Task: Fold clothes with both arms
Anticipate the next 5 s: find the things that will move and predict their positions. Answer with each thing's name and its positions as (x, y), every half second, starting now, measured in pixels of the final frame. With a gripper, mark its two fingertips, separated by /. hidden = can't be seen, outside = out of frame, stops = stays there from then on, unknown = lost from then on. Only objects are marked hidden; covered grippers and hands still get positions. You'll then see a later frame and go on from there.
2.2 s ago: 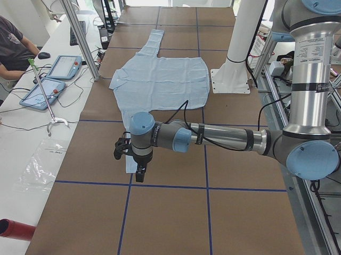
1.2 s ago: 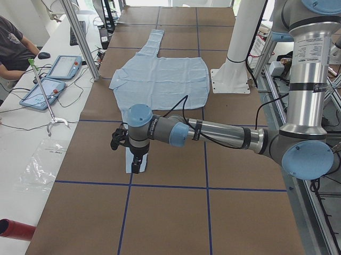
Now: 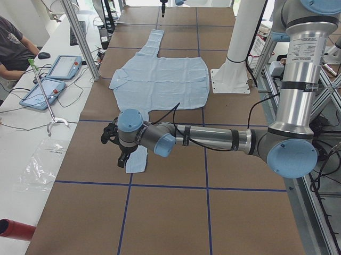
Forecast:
robot's right gripper: (163, 17)/(163, 13) (159, 25)/(158, 21) (160, 31)/(159, 26) (161, 31)/(160, 27) (160, 31)/(160, 28) (160, 31)/(160, 29) (160, 32)/(160, 30) (160, 31)/(160, 31) (156, 27)/(156, 27) (146, 24)/(146, 24) (141, 33)/(141, 33)

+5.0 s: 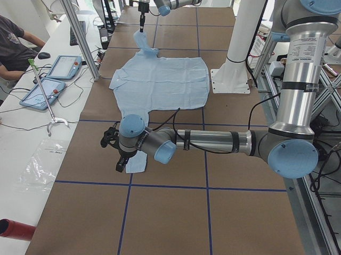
robot's left gripper: (122, 168)/(131, 152) (122, 170)/(131, 153) (122, 170)/(131, 154) (122, 171)/(130, 154) (121, 172)/(130, 156) (123, 169)/(129, 153) (133, 170)/(135, 155) (134, 177)/(135, 163) (139, 173)/(140, 162) stops
robot's right gripper: (141, 32)/(141, 32) (141, 46)/(141, 46) (141, 65)/(141, 65) (140, 78)/(140, 77) (139, 84)/(138, 80) (143, 81)/(142, 75) (146, 70)/(146, 62) (149, 56)/(149, 50) (149, 53)/(150, 46) stops

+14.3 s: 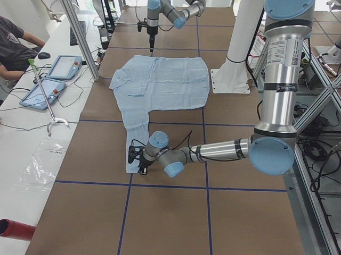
robot's left gripper: (139, 172)/(139, 167) (140, 175)/(140, 163) (140, 175)/(140, 163) (140, 175)/(140, 163) (140, 176)/(141, 164) (141, 176)/(141, 164) (141, 176)/(141, 165) (141, 173)/(141, 168) (140, 168)/(140, 168) (138, 154)/(138, 154) (132, 120)/(132, 120)
robot's right gripper: (151, 52)/(151, 45) (151, 52)/(151, 45) (151, 52)/(151, 45) (152, 52)/(151, 45) (152, 51)/(152, 45) (152, 51)/(152, 45) (153, 51)/(152, 45) (153, 51)/(152, 45) (152, 51)/(152, 44) (153, 48)/(152, 42) (155, 41)/(154, 35)

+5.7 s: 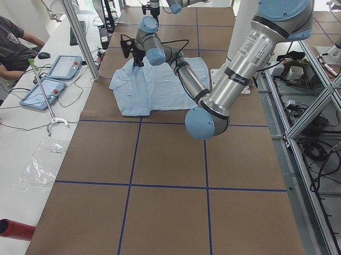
robot's left gripper: (135, 65)/(135, 65) (143, 56)/(143, 56) (150, 59)/(150, 59) (163, 63)/(160, 59) (165, 66)/(160, 55) (164, 72)/(161, 61) (168, 82)/(166, 70) (173, 86)/(173, 74) stops
robot's right gripper: (157, 31)/(155, 25) (157, 29)/(155, 23) (157, 29)/(155, 24) (157, 30)/(155, 24) (157, 29)/(155, 24) (160, 35)/(159, 29) (172, 43)/(172, 38) (185, 55)/(185, 49) (192, 58)/(192, 52) (196, 59)/(195, 53) (198, 60)/(197, 56)

